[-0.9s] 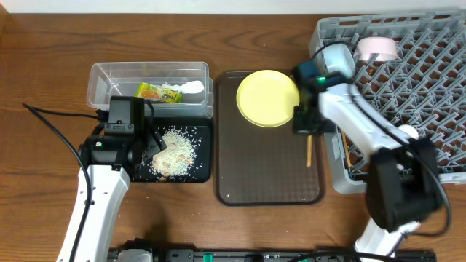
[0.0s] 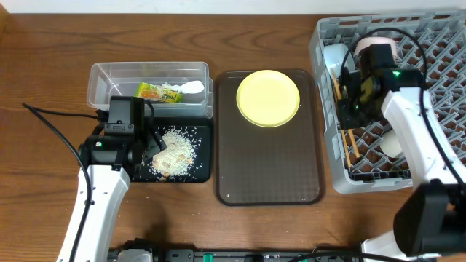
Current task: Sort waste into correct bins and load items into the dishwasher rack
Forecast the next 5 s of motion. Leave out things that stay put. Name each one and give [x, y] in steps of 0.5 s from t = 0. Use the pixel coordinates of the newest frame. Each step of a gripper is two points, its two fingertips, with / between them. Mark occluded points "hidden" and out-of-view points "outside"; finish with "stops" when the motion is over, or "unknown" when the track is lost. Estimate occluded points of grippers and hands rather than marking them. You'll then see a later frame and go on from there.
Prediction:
wooden chopstick: [345, 114] [345, 132] stops
yellow plate: [268, 98] [268, 98] [268, 98] [267, 100] [270, 102] [312, 88] [376, 76] [380, 93] [364, 100] [364, 101] [369, 99]
robot's left gripper: [121, 154]/[152, 139] [121, 155]/[152, 140] [121, 155]/[152, 140] [121, 155]/[152, 140] [121, 155]/[152, 140] [121, 155]/[152, 140] [121, 155]/[152, 140] [121, 155]/[152, 140] [124, 147]/[157, 134] [142, 158]/[175, 155] [130, 164]/[171, 163]
robot's right gripper: [347, 120]/[347, 120] [338, 126]/[348, 125] [302, 94]/[311, 92] [296, 103]/[304, 103] [297, 111]/[297, 111] [350, 71]/[350, 71] [433, 69]/[433, 69] [416, 80]/[416, 80] [352, 90]/[375, 90] [358, 115]/[380, 118] [361, 135]/[391, 139]

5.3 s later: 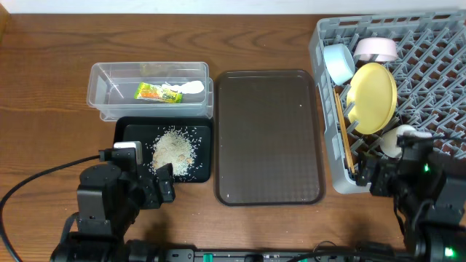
robot's left gripper: [131, 167]/[172, 166] [131, 167]/[171, 166] [131, 167]/[172, 166] [131, 167]/[172, 166] [131, 167]/[172, 166] [131, 167]/[172, 166] [127, 167]/[168, 166] [132, 147]/[170, 148] stops
robot's right gripper: [360, 153]/[403, 157] [359, 161]/[402, 165] [359, 153]/[403, 153] [346, 149]/[387, 147] [340, 153]/[379, 149] stops

